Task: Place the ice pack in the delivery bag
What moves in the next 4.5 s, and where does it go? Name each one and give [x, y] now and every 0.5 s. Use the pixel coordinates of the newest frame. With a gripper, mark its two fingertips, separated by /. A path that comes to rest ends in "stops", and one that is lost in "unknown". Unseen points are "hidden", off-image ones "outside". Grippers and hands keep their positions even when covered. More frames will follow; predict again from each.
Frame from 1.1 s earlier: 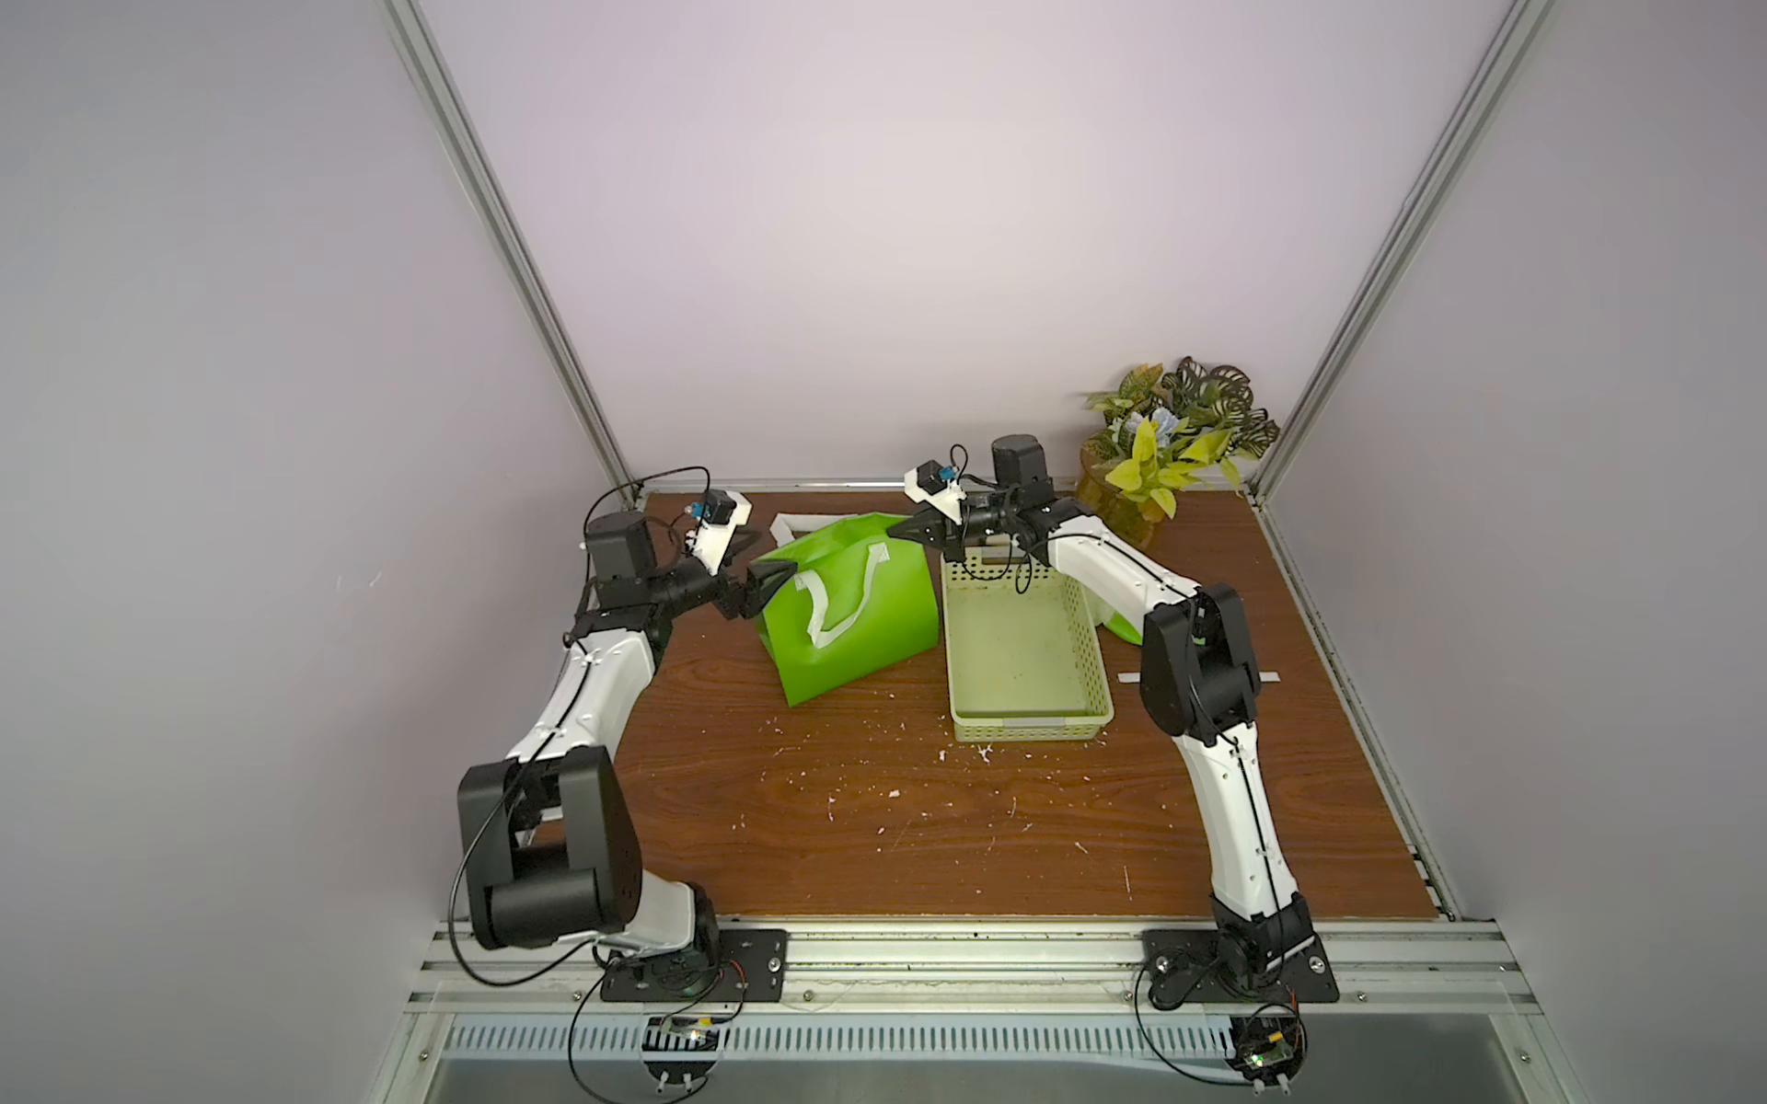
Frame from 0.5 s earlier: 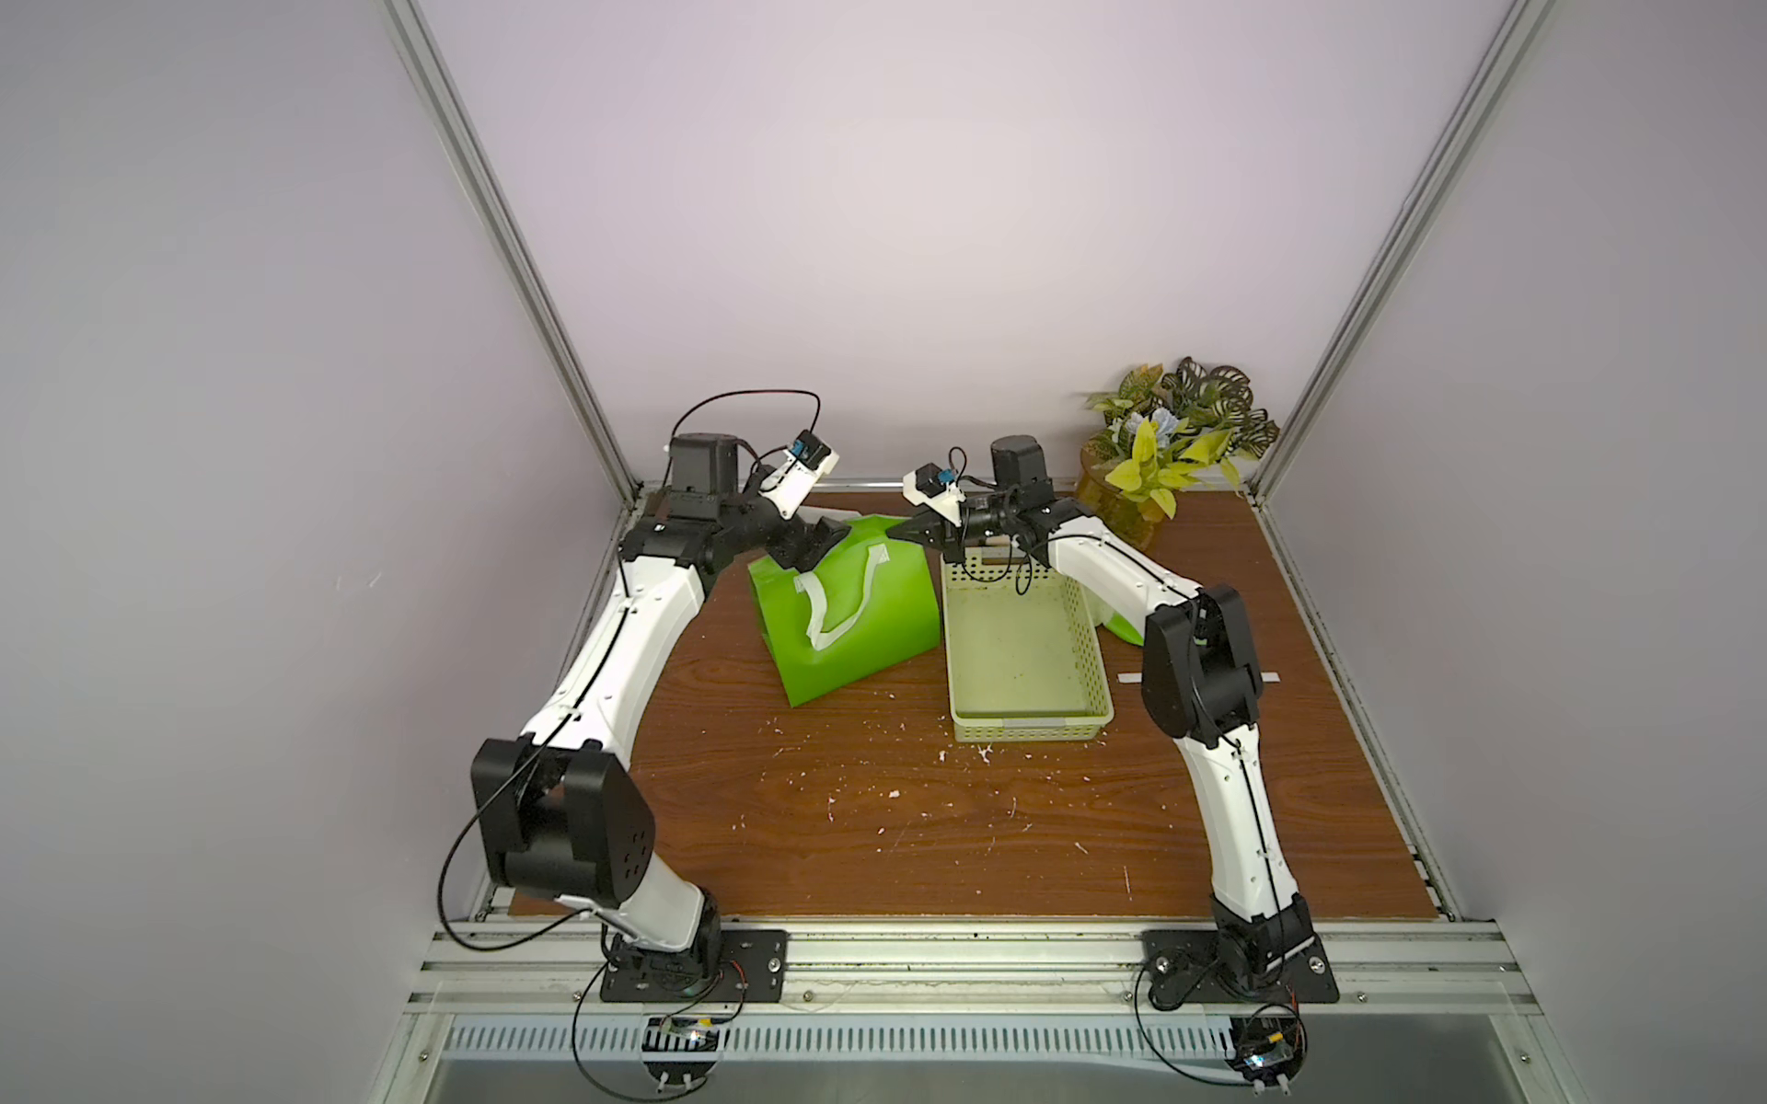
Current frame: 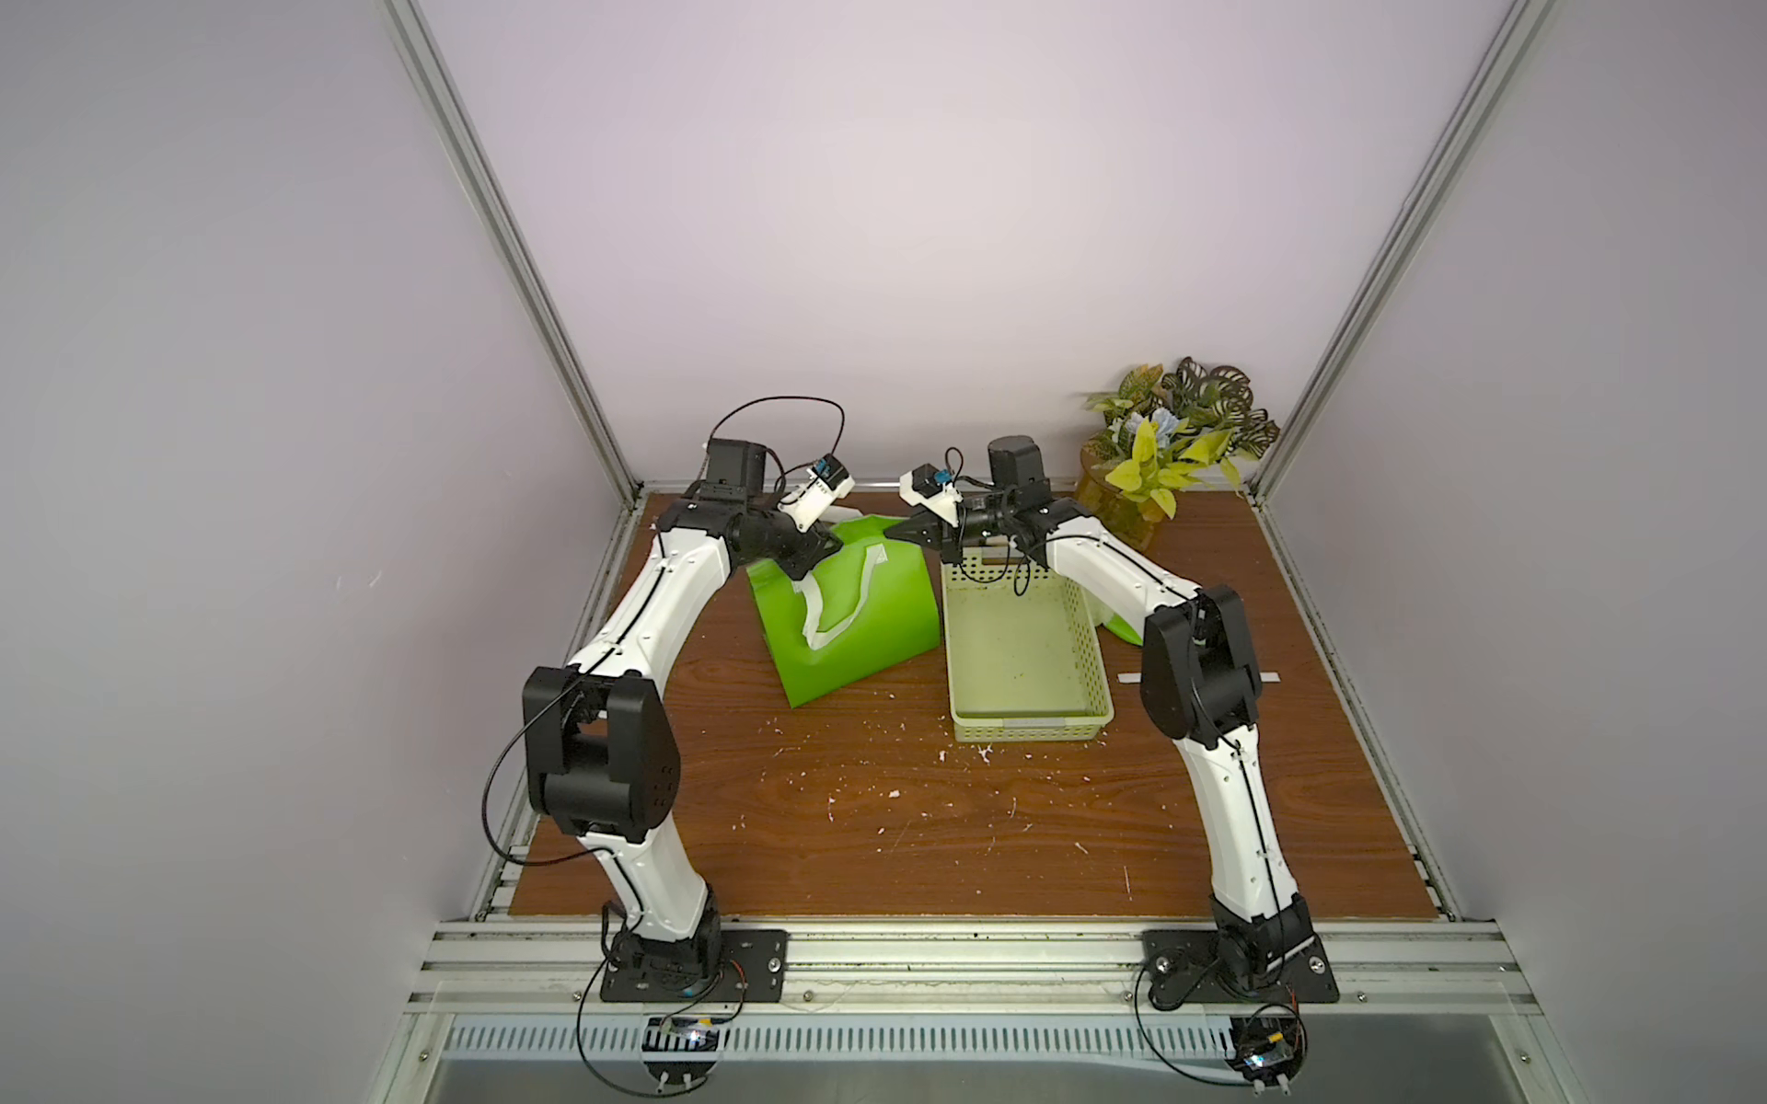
robot's left gripper: [830, 534]/[840, 544] [837, 508]/[838, 509] [830, 479]/[856, 503] [735, 463]/[802, 488] [661, 634]/[734, 624] [672, 665]/[740, 652] [682, 654]/[750, 647] [679, 645]/[748, 636] [679, 645]/[748, 636] [669, 672]/[740, 661]
robot's right gripper: [887, 530]/[887, 526] [928, 531]/[944, 470] [1005, 540]/[1044, 480] [1135, 518]/[1213, 490] [1187, 668]/[1266, 675] [1151, 664]/[1224, 664] [1145, 636]/[1216, 635] stops

